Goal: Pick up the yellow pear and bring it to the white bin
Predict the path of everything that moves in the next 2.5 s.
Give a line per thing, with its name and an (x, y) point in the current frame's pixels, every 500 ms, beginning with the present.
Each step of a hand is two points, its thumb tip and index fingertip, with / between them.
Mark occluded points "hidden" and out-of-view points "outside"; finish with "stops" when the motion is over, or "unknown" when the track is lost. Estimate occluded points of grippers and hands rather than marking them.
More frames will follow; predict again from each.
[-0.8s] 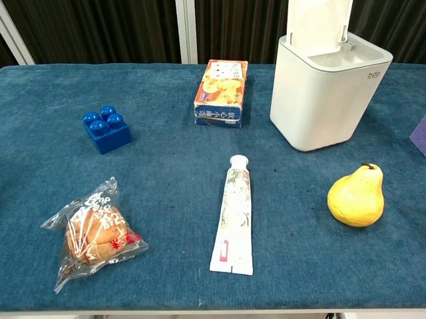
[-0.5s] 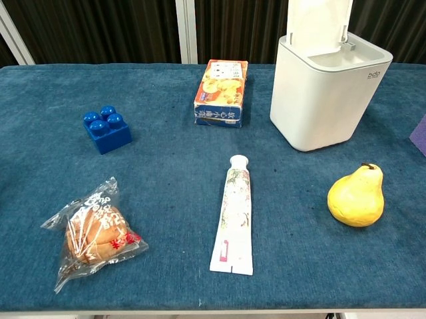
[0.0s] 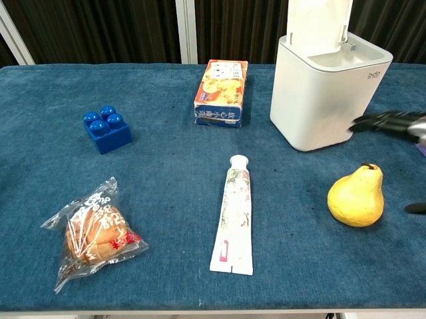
yellow pear: (356, 197) (359, 181) (395, 43) (365, 18) hidden hidden
black five-fingered robot hand: (406, 209)/(350, 128) (376, 207)/(340, 154) (405, 74)/(379, 32) (367, 47)/(351, 5) outside outside

